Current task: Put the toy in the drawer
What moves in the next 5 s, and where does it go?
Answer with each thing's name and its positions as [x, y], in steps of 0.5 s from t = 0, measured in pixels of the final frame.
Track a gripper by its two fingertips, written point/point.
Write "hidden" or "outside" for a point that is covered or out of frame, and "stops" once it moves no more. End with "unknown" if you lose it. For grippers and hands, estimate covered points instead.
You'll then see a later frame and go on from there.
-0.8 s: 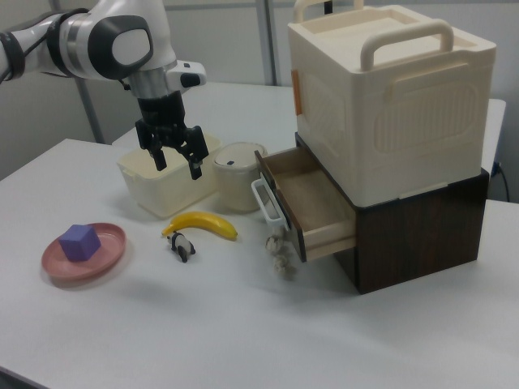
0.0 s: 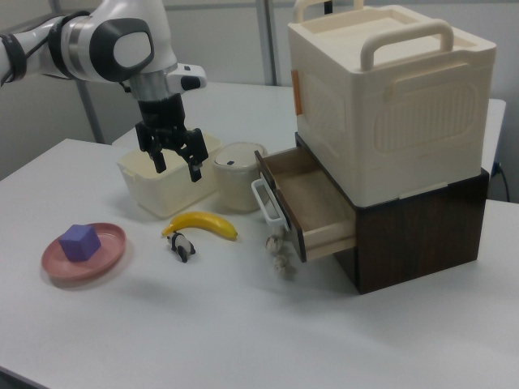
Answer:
black and white panda toy: [182, 246] [182, 246] [182, 246] [182, 246] [182, 246] [181, 246] [181, 246] [180, 244] [180, 240] [179, 235] [214, 197]
gripper: [196, 180]/[164, 172] [194, 195]/[154, 195] [190, 221]/[156, 227] [191, 234]/[163, 241] [192, 241]/[167, 248] [188, 244]/[172, 249] [190, 217]/[175, 222] [198, 224]/[169, 233] [192, 244]/[168, 251] [187, 241]/[172, 245] [214, 185]/[199, 190]

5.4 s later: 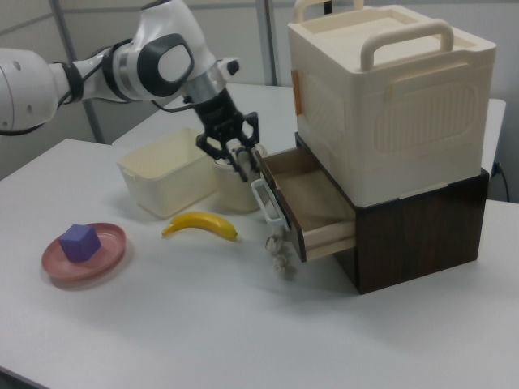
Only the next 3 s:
black and white panda toy: [246, 163] [273, 169] [300, 175] [309, 182] [313, 189] stops
gripper: [256, 162]/[240, 169] [296, 155]/[281, 163] [318, 177]/[303, 184] [320, 168]/[284, 183] [293, 147]/[255, 153] [215, 161]/[185, 155] [212, 166]/[185, 155]

